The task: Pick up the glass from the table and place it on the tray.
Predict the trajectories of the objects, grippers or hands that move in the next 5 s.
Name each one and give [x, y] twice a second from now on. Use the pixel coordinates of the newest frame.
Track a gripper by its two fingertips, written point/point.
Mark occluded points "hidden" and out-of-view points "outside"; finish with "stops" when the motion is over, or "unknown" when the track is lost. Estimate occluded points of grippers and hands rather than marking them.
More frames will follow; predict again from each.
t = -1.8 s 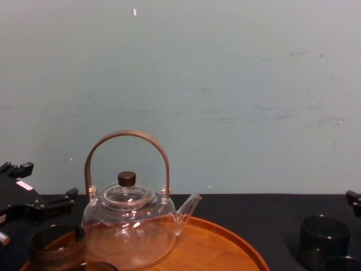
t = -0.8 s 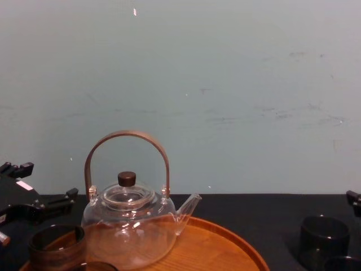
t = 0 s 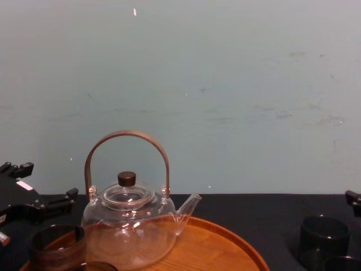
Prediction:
right gripper: [347, 195]/[360, 181] [353, 203]/[360, 188] outside outside outside outside outside outside outside outside outside

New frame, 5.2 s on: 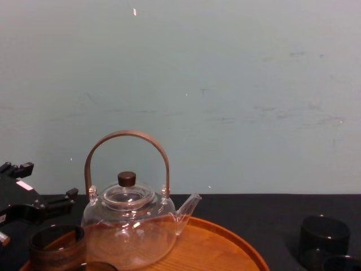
dark tinted glass: [344, 270] [343, 268] [322, 256] [273, 241] [225, 248] [205, 265] [197, 269] [195, 270] [194, 270] stops
right gripper: outside outside [312, 265]/[329, 238] [258, 253]/[278, 219] [210, 262]/[230, 227] [189, 270]/[209, 251] [183, 270]/[203, 267] [181, 270]/[201, 270] [180, 270]/[202, 270] [182, 270]/[205, 270] [184, 270]/[208, 270]

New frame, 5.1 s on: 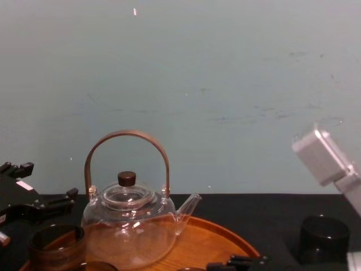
right gripper: [185, 270]/[208, 270] [222, 270]/[245, 259] [260, 270]/[281, 248] [304, 265]/[325, 231] [330, 239]/[356, 217] [341, 238]/[360, 219] [337, 252]/[359, 230] [322, 253]/[350, 233] [312, 251]/[343, 232] [306, 248]/[338, 229] [304, 247]/[336, 230]

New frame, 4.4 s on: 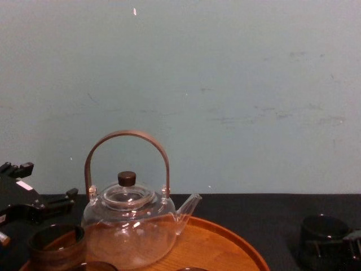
dark tinted glass: [324, 244] [324, 244] [323, 243] [323, 242] [317, 218] [282, 207] [242, 211] [223, 228] [219, 241] [218, 250] [217, 252]
right gripper: [306, 248]/[338, 229] [304, 247]/[336, 230] [302, 246]/[334, 230] [301, 245]/[333, 230] [297, 220]/[326, 207] [262, 210]/[291, 193] [224, 216]/[250, 196] [206, 233]/[231, 213] [201, 249]/[226, 226] [200, 258]/[225, 235] [200, 261]/[226, 237]

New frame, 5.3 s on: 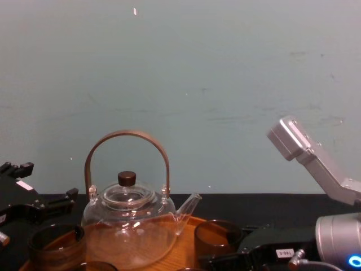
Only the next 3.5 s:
right gripper: [200, 263]/[227, 237] [200, 263]/[227, 237] [219, 255]/[244, 229] [261, 245]/[283, 217] [300, 219]/[323, 195] [319, 201]/[349, 184] [322, 200]/[358, 187] [320, 204]/[357, 191]

